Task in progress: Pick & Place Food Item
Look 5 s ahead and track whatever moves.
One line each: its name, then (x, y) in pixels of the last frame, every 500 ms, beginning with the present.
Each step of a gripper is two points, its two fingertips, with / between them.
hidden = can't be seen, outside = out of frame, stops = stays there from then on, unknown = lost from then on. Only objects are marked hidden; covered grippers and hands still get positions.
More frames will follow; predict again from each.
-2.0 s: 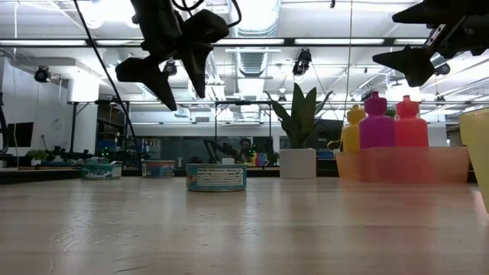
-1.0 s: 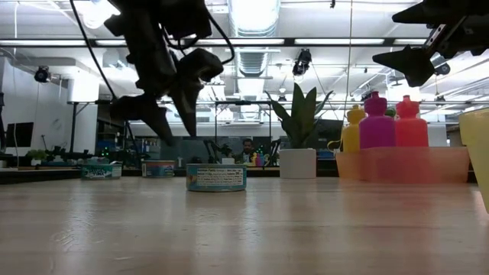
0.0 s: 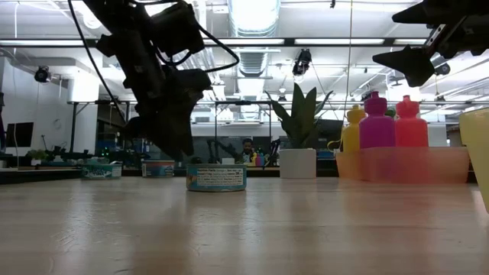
teal tuna can: (216, 177) (217, 177) (222, 178) (226, 178) (226, 178) (228, 178) (229, 178) (230, 178) (229, 177) (228, 176) (233, 176)
robot's left gripper: (181, 160)/(191, 155) (183, 166)/(191, 161) (184, 177)/(192, 172) (186, 171)/(194, 166) (200, 159)/(205, 154) (195, 166)/(200, 162) (180, 180)/(186, 175) (200, 161)/(203, 156) (200, 165)/(204, 161) (197, 171)/(201, 166) (183, 183)/(187, 180)

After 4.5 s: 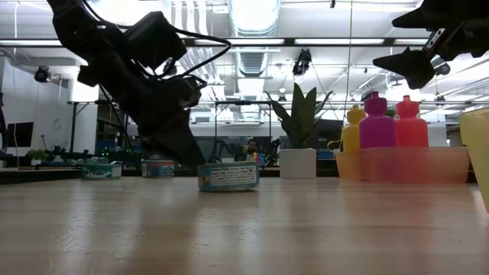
teal tuna can: (228, 176) (233, 176) (237, 176) (239, 176) (239, 175) (233, 170) (214, 159) (210, 159) (206, 160) (211, 160) (214, 160)
robot's left gripper: (197, 171)/(201, 166) (183, 183)/(187, 180) (186, 180)/(190, 175) (219, 148)/(224, 147) (215, 165)/(221, 164) (209, 171)/(214, 171) (198, 183)/(203, 182) (203, 161)/(208, 159) (188, 76)/(194, 65) (194, 89)/(213, 67) (203, 124)/(218, 115)

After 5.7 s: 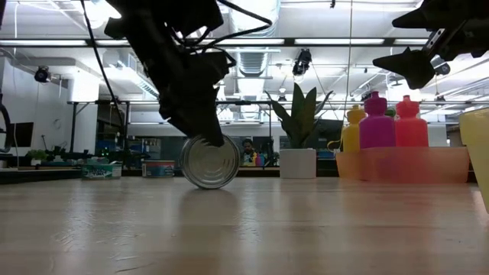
teal tuna can: (210, 160) (214, 159) (233, 108) (244, 77) hidden hidden (480, 40) (480, 79) (480, 118) (480, 143) (479, 144)
yellow plastic bowl: (480, 157) (480, 157) (480, 157) (480, 157) (480, 157) (480, 157) (480, 157) (474, 159) (468, 161) (464, 162) (464, 163)
robot's left gripper: (208, 145)/(221, 144) (209, 153)/(214, 152) (220, 126)/(226, 121) (249, 44)/(257, 28) outside outside outside (478, 77)/outside (477, 108)/outside (464, 114)/outside (481, 61)/outside

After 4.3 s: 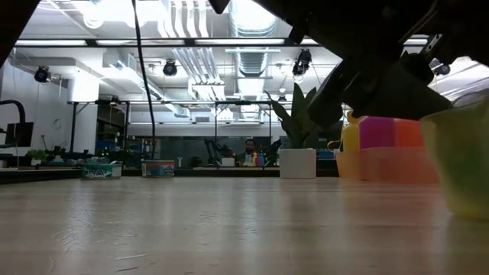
blue and red Wild Planet can: (158, 169) (158, 169) (158, 169) (158, 169) (158, 169) (158, 169) (158, 169) (158, 169) (158, 169) (161, 169) (177, 170)
robot's left gripper: (466, 114)/outside (474, 98)/outside (401, 22)/outside (264, 27)/(287, 6) (192, 69)/(206, 57) (168, 105)/(182, 96) (154, 134)/(171, 129) (161, 155)/(178, 154) (150, 159)/(167, 159) (147, 166)/(165, 165) (164, 169)/(181, 168)
robot's right gripper: (390, 33)/(372, 68) (390, 33)/(372, 68) (390, 34)/(372, 69) (390, 36)/(372, 70) (390, 36)/(372, 70) (389, 37)/(372, 70) (387, 38)/(371, 71) (387, 38)/(371, 71) (388, 47)/(372, 79) (389, 55)/(373, 85) (389, 55)/(373, 85)

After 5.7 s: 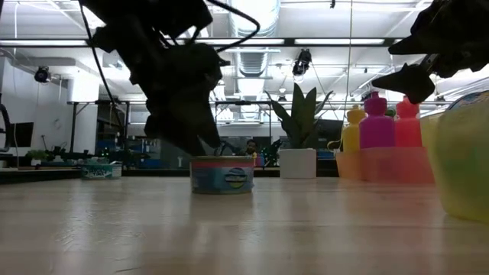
robot's left gripper: (204, 160)/(216, 148) (222, 140)/(241, 121) (189, 134)/(206, 121) (176, 156)/(189, 146) (180, 161)/(190, 153) (202, 154)/(205, 145) (183, 145)/(182, 128) (184, 145)/(187, 132) (189, 146)/(185, 137) (197, 142)/(193, 132) (198, 141)/(194, 129)
robot's right gripper: (388, 54)/(373, 84) (385, 38)/(369, 72) (382, 29)/(367, 63) (380, 39)/(366, 77) (364, 55)/(353, 90) (353, 54)/(344, 90) (351, 58)/(343, 93) (340, 104)/(336, 131) (309, 131)/(311, 147) (288, 131)/(291, 145) (285, 127)/(289, 142)

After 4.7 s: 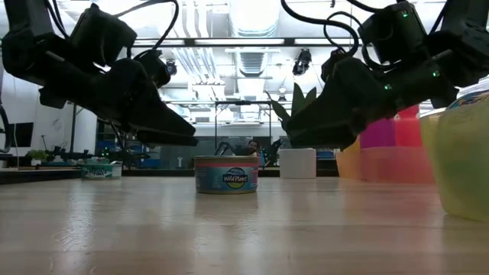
blue and red Wild Planet can: (226, 175) (226, 175) (226, 175) (226, 175) (228, 175) (229, 173) (221, 165) (209, 160) stops
robot's left gripper: (197, 143)/(193, 132) (198, 140)/(194, 128) (203, 135)/(198, 121) (201, 153)/(196, 150) (208, 151)/(205, 148) (212, 163)/(210, 160) (199, 171)/(196, 167) (187, 186)/(181, 185) (188, 185)/(184, 182) (180, 154)/(174, 146) (164, 116)/(156, 103)
robot's right gripper: (286, 128)/(290, 143) (284, 130)/(288, 143) (282, 134)/(284, 141) (283, 135)/(284, 140) (283, 135)/(284, 140) (283, 135)/(285, 141) (283, 136)/(285, 141) (269, 120)/(271, 125) (251, 92)/(255, 102) (242, 95)/(255, 109) (232, 45)/(247, 61)

